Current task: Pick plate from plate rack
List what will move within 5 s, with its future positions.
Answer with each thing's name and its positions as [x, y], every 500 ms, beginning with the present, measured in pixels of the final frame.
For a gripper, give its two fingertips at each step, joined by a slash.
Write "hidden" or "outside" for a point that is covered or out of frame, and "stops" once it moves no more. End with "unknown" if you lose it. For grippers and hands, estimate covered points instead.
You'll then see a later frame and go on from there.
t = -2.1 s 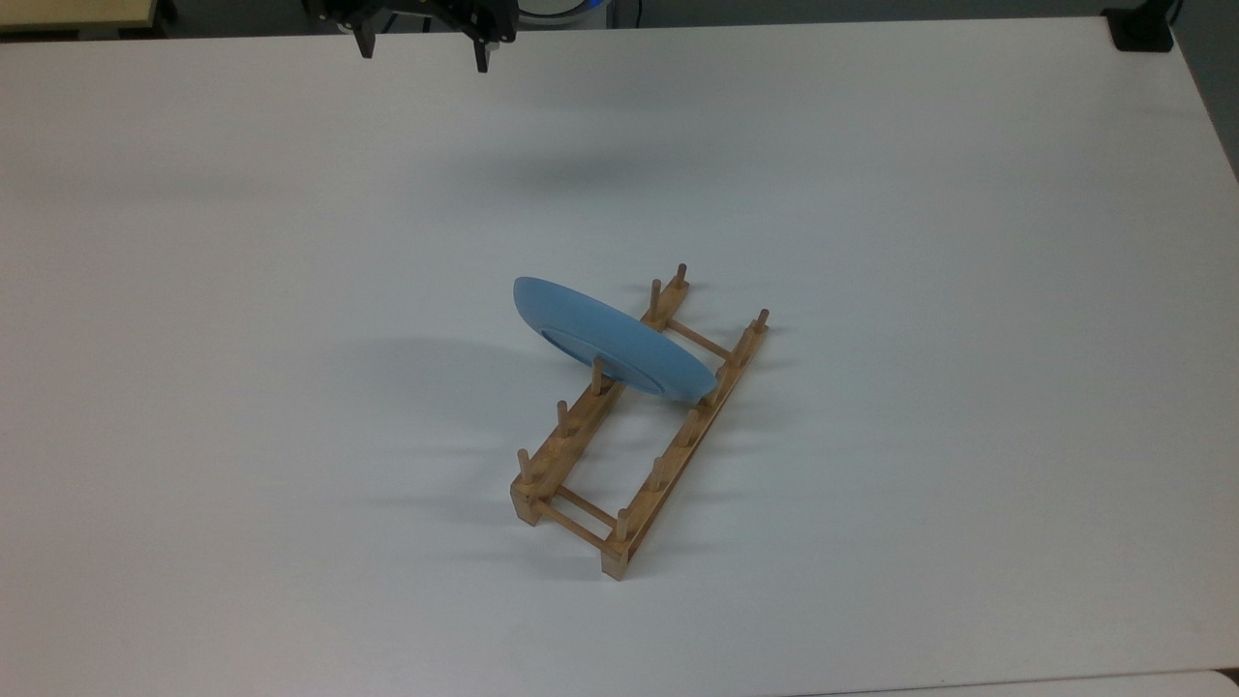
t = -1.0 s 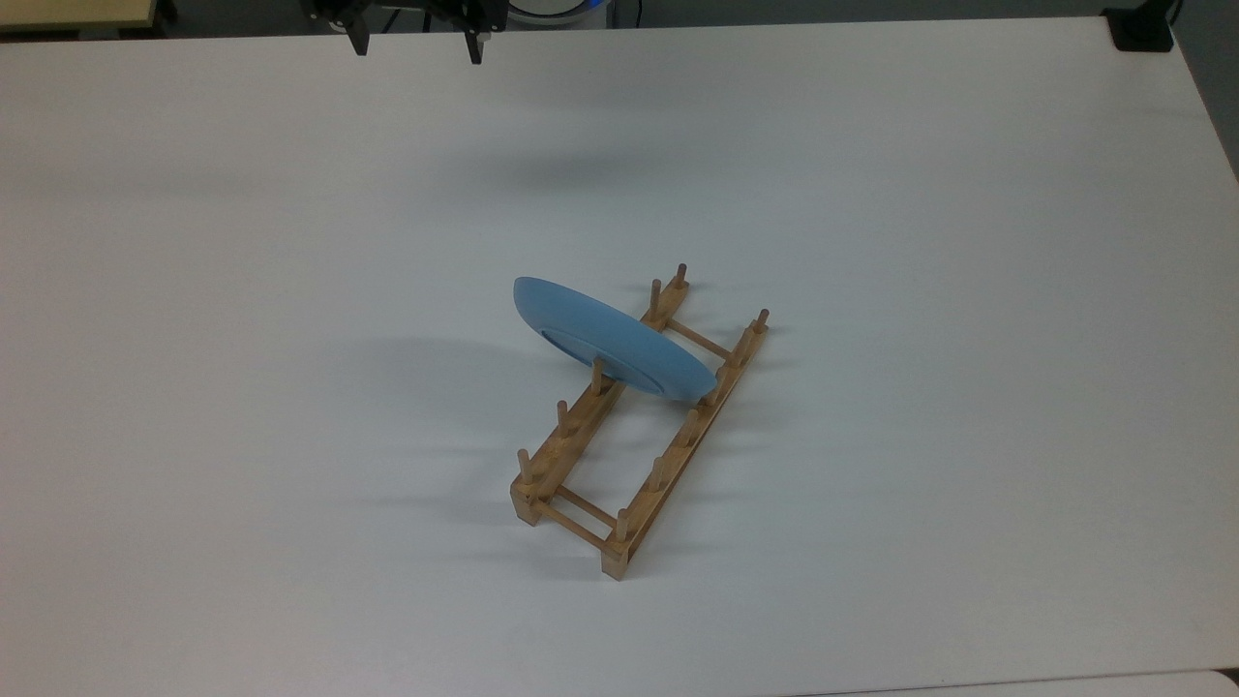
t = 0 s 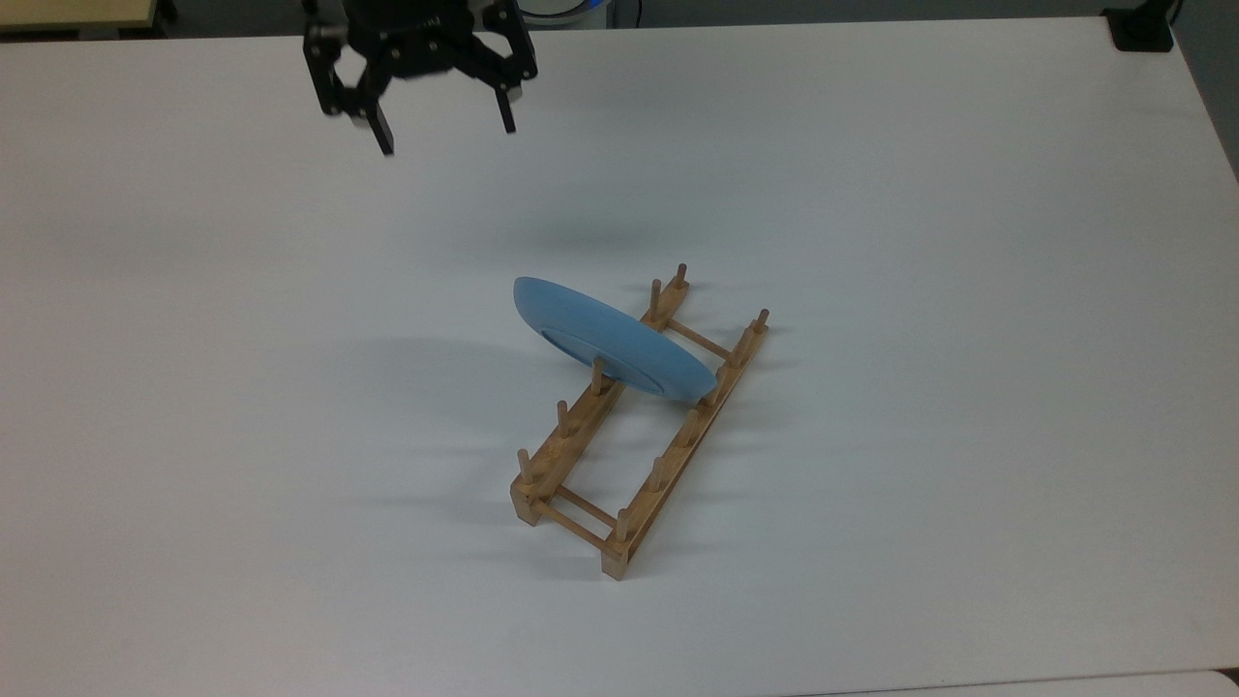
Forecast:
gripper: [393, 149]/[504, 128] [425, 224]/[530, 186] [487, 306]/[587, 266] [532, 344]/[622, 304] [534, 344]/[608, 312] [545, 338]/[607, 312] [544, 312]/[604, 288] [534, 288]/[589, 269] [525, 289]/[575, 272] [533, 303]/[574, 289] [542, 325]/[566, 319]

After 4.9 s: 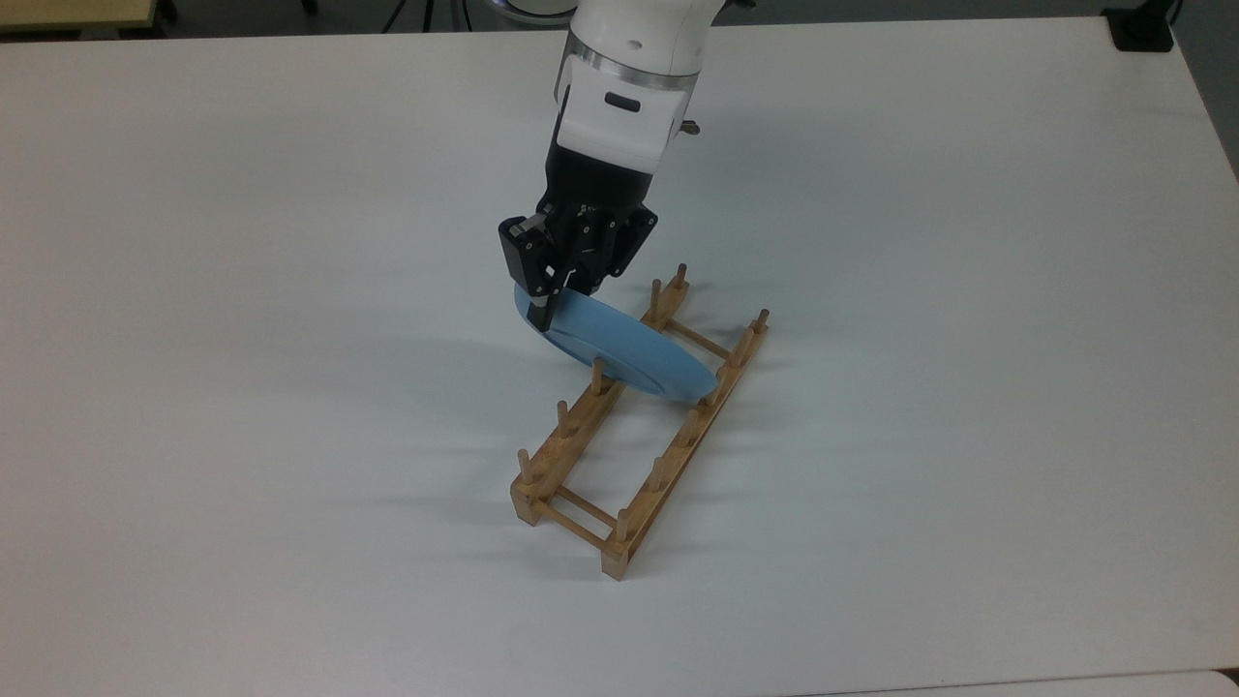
blue plate: [614, 341] [619, 348] [621, 327] [576, 301] [495, 286] [390, 280] [412, 312] [415, 326] [406, 327] stops
gripper: [537, 326]/[571, 318] [552, 321]/[559, 319] [549, 300]/[556, 299] [509, 251]/[518, 250] [382, 215]/[391, 215] [290, 228]/[297, 228] [333, 289]/[339, 288] [333, 320]/[343, 319] [236, 299]/[309, 301] [241, 238]/[335, 245] [335, 64]/[442, 74]

